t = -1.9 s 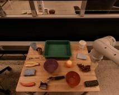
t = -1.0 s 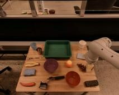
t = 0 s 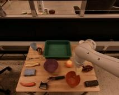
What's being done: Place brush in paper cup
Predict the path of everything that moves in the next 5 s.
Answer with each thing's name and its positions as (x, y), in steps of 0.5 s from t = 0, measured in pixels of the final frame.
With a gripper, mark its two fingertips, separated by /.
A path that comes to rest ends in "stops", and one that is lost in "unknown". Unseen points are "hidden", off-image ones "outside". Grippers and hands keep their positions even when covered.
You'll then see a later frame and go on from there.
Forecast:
robot's right gripper: (76, 72)/(71, 59) (70, 75)/(64, 61) (65, 77)/(58, 63) (62, 78)/(56, 64) (58, 79)/(52, 66) (54, 81)/(49, 67) (54, 81)/(48, 68) (56, 81)/(51, 68) (58, 82)/(53, 69) (59, 84)/(54, 70) (59, 85)/(54, 72)

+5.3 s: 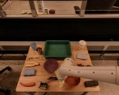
black-handled brush: (51, 81) (51, 81) (51, 81) (51, 81) (51, 81) (51, 81) (51, 81) (51, 81) (51, 82) (49, 82) (47, 78)
robot's right gripper: (59, 85)/(54, 72) (60, 83)/(56, 69) (61, 82)/(57, 70) (61, 81)/(57, 69) (60, 81)/(57, 69) (60, 80)/(57, 70) (59, 80)/(57, 71) (59, 79)/(57, 72) (59, 76)/(58, 75) (56, 75)/(55, 74) (52, 72)/(51, 71)

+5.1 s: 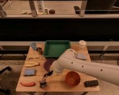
black-handled brush: (47, 78) (49, 71) (50, 66) (51, 61) (52, 56) (53, 51) (52, 49) (49, 48) (46, 48) (44, 47) (41, 46)
robot's right gripper: (51, 71)/(51, 70) (49, 66)/(49, 65) (49, 58)/(48, 57) (54, 48)/(54, 47) (61, 43)/(60, 42) (55, 43)/(55, 42) (55, 42)/(54, 41) (51, 41)/(50, 40) (47, 41)/(46, 40) (43, 40)/(42, 39) (40, 40)/(40, 38)

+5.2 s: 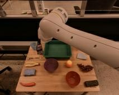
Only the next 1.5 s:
black-handled brush: (40, 46) (48, 41) (57, 37) (65, 35)
robot's right gripper: (40, 40)/(39, 38) (48, 35)/(47, 34) (58, 31)/(58, 30) (67, 29)/(67, 28)

